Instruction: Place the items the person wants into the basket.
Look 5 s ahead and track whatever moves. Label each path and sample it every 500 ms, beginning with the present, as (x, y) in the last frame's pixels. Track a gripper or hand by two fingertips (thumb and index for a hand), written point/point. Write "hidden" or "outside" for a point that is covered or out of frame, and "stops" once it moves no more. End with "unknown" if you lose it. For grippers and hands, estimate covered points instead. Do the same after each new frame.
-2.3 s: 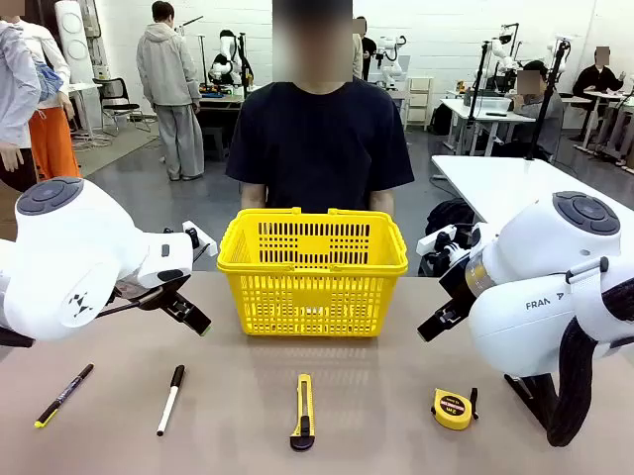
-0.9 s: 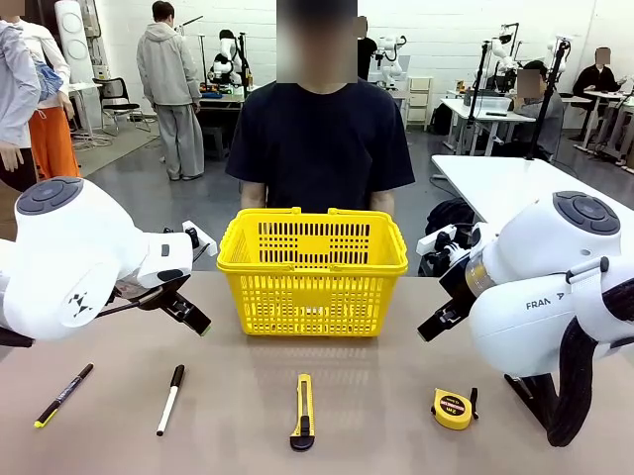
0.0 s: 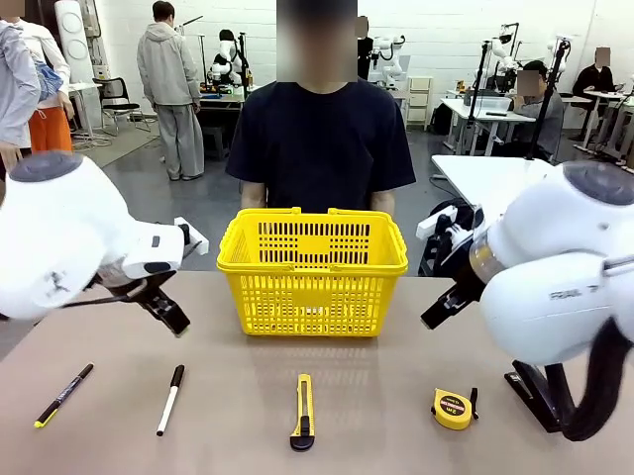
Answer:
robot's left gripper: (188, 332)/(158, 306) (120, 301)/(86, 262) (79, 231)/(37, 189) (64, 172)/(19, 135) (66, 180)/(21, 142) (3, 154)/outside outside outside outside outside outside
robot's right gripper: (458, 301)/(425, 325) (527, 282)/(488, 316) (587, 216)/(538, 258) (598, 159)/(542, 202) (604, 154)/(547, 197) (628, 120)/(607, 152) outside outside outside outside outside

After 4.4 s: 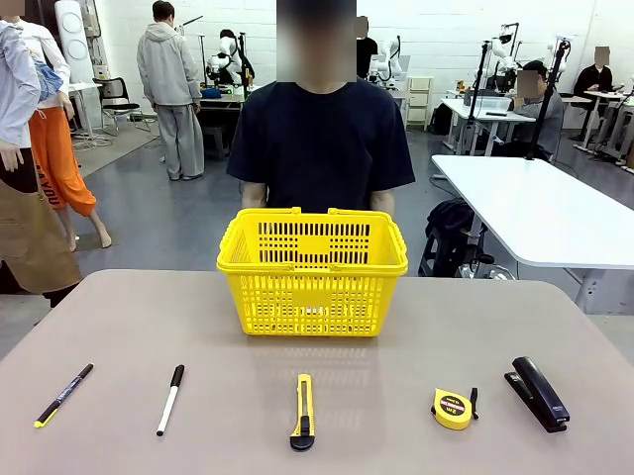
hand on the left: outside outside outside outside outside (175, 262)/(168, 295) (169, 260)/(162, 293) (163, 257)/(157, 291) (166, 255)/(160, 288) (176, 252)/(168, 285) (184, 249)/(176, 282)
robot's left gripper: outside outside outside outside outside outside outside outside (57, 233)/(33, 219) (132, 295)/(93, 280) (132, 298)/(92, 282)

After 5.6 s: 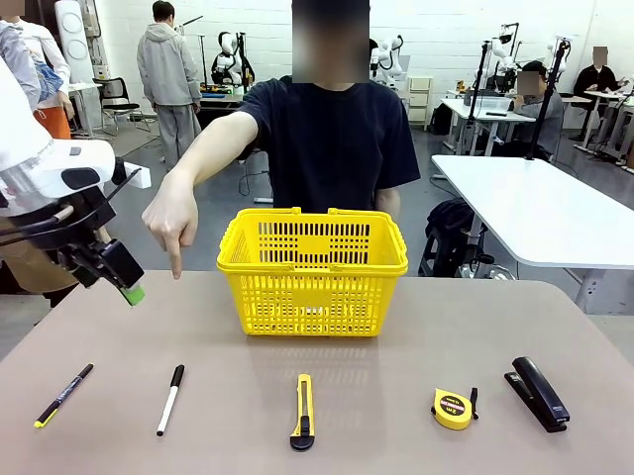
hand on the left: (185, 244)/(177, 277) (189, 244)/(177, 271) (194, 243)/(177, 264) (204, 244)/(186, 259) outside outside outside outside outside outside outside
robot's left gripper: (135, 299)/(95, 283) (177, 315)/(126, 307) (180, 339)/(126, 334) (179, 355)/(128, 350) (184, 385)/(134, 379) (183, 403)/(134, 397) (186, 404)/(137, 398) (191, 401)/(147, 395) (187, 404)/(156, 398) (176, 400)/(168, 399) (174, 400)/(169, 399)

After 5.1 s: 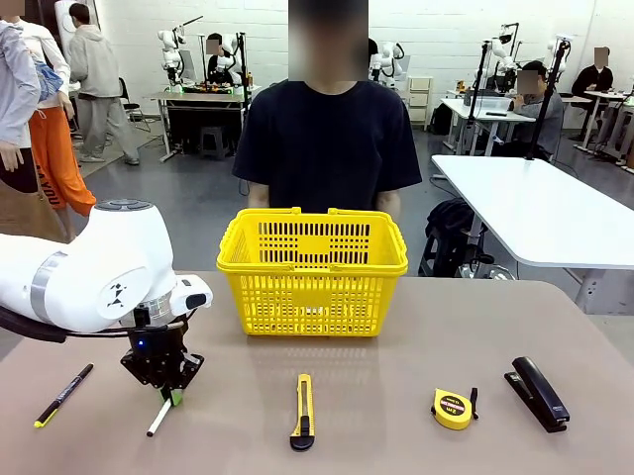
white marker with black cap: (168, 402) (138, 372) (105, 314) (97, 301) (96, 300) (164, 254) (249, 224) (262, 228) (262, 230) (277, 237) (283, 238)
robot's left gripper: (173, 400)/(170, 399) (144, 358)/(138, 357) (104, 297)/(97, 296) (106, 300)/(100, 299) (106, 299)/(99, 298) (181, 245)/(176, 242) (253, 226)/(249, 223) (264, 230)/(261, 227) (264, 232)/(261, 229) (279, 240)/(276, 237) (285, 241)/(283, 238)

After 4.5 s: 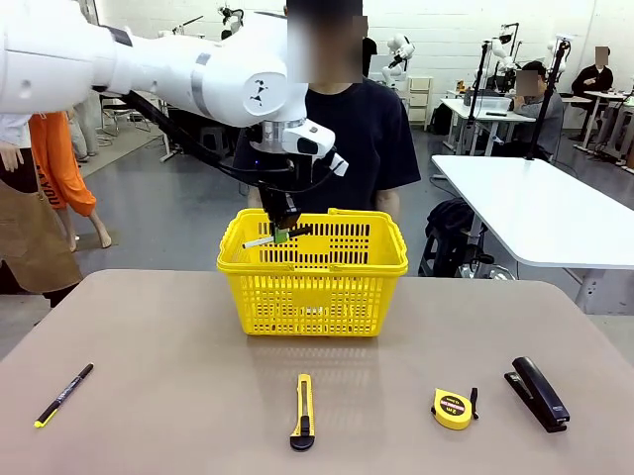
white marker with black cap: (277, 237) (283, 238) (283, 257) (292, 313) (296, 326) stops
robot's left gripper: (279, 240)/(276, 237) (285, 241)/(283, 238) (284, 261)/(282, 258) (287, 267)/(281, 255) (290, 267)/(280, 246) (290, 266)/(280, 244) (272, 240)/(259, 217) (187, 251)/(168, 225) (169, 256)/(149, 230) stops

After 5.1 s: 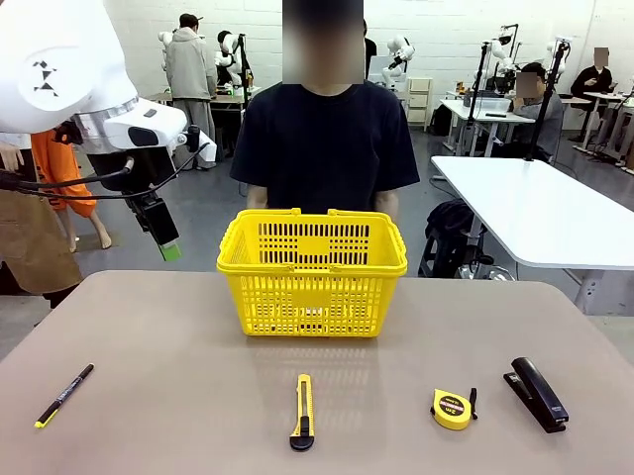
hand on the right: outside outside outside outside outside outside (355, 164)/(346, 155) (416, 132)/(433, 107) (445, 257)/(451, 284) (440, 269)/(450, 300) (439, 271)/(450, 304)
robot's left gripper: (171, 255)/(152, 230) (47, 213)/(61, 192) outside outside outside outside stops

